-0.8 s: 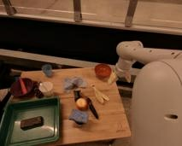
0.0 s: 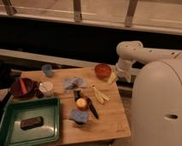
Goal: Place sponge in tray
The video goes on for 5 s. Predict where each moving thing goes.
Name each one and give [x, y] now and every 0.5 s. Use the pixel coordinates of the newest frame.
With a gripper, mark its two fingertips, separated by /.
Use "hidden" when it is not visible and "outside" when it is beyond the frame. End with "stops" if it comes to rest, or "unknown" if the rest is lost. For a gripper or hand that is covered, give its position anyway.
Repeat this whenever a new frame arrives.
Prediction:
robot's right gripper: [111, 84]/[128, 82] [111, 84]/[128, 82] [111, 84]/[128, 82] [110, 85]/[127, 81] [93, 90]/[108, 81] [78, 106]/[90, 90] [77, 109]/[88, 92] [70, 120]/[82, 103] [71, 123]/[83, 107] [74, 123]/[86, 109] [75, 123]/[86, 110]

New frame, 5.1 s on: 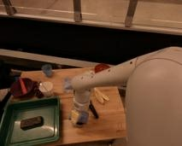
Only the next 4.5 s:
blue sponge: [79, 116] [78, 114] [76, 111] [71, 107] [52, 102] [34, 104] [36, 102] [41, 103] [43, 110] [43, 113]
robot's right gripper: [76, 122]/[85, 111] [80, 117]/[82, 115] [81, 111]/[82, 110] [75, 105]/[76, 104] [58, 100]/[59, 99] [38, 101]/[39, 100] [38, 103]/[40, 99] [42, 105]/[47, 92] [39, 111]/[45, 94] [38, 111]/[45, 94]

